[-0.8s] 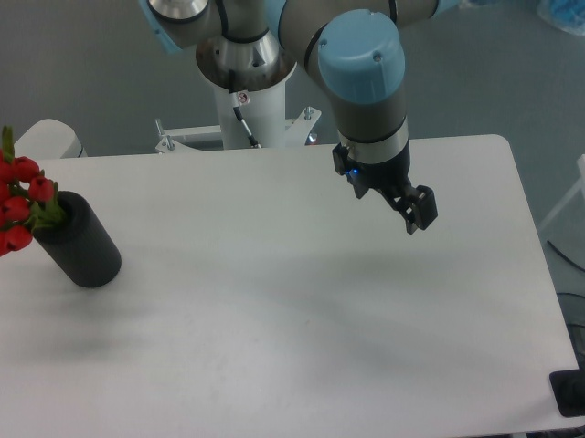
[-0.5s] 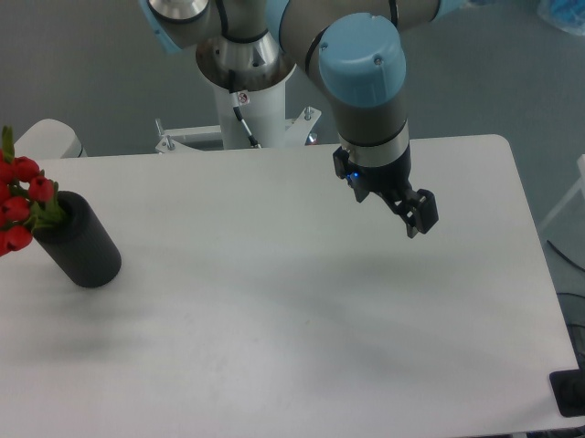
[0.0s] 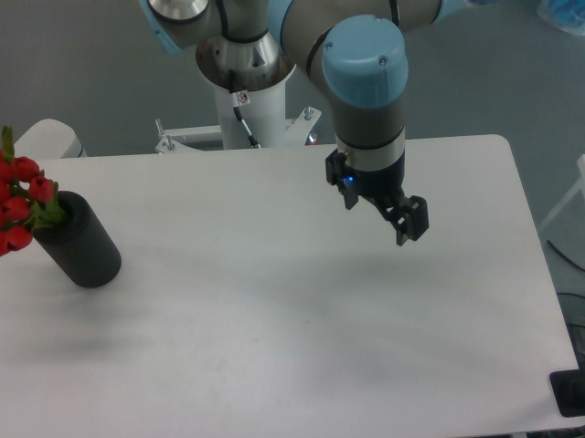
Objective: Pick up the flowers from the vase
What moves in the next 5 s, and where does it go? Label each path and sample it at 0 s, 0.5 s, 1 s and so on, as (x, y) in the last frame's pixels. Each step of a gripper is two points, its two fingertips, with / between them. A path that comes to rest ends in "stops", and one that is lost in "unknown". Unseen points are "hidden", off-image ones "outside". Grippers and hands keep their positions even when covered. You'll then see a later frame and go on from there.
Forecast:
red tulip bouquet: (22, 199) (22, 199) (22, 199) (22, 199) (22, 199) (22, 199) (22, 199) (22, 199) (21, 201) (19, 206) (16, 210)
gripper: (401, 235)/(354, 203) (363, 267)/(309, 243) (287, 257)/(234, 234) (184, 204)/(141, 172) (103, 196)/(72, 159) (96, 206)/(62, 168) (92, 217)/(56, 178) (76, 222)/(42, 182) (67, 226)/(31, 186) (51, 224)/(24, 191) (41, 223)/(18, 193)

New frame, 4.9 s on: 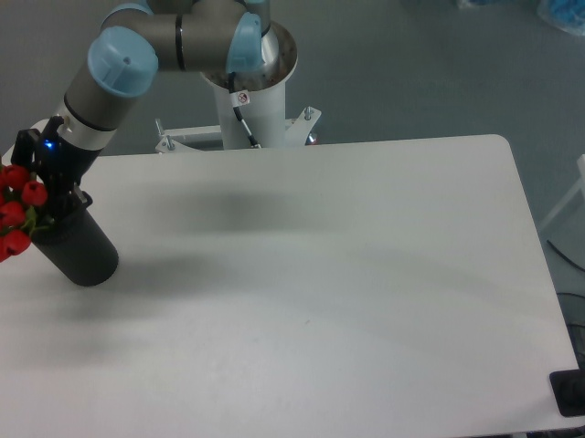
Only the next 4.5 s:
red tulip bouquet: (16, 211) (15, 201) (13, 191) (11, 182) (7, 166) (5, 151) (5, 139) (54, 132) (200, 156) (316, 184)
gripper: (41, 223)/(18, 193) (38, 219)/(22, 199) (36, 217)/(21, 196) (21, 197)/(3, 176) (4, 185)/outside outside outside (27, 145)/(0, 123) (228, 175)/(195, 162) (347, 213)/(315, 204)

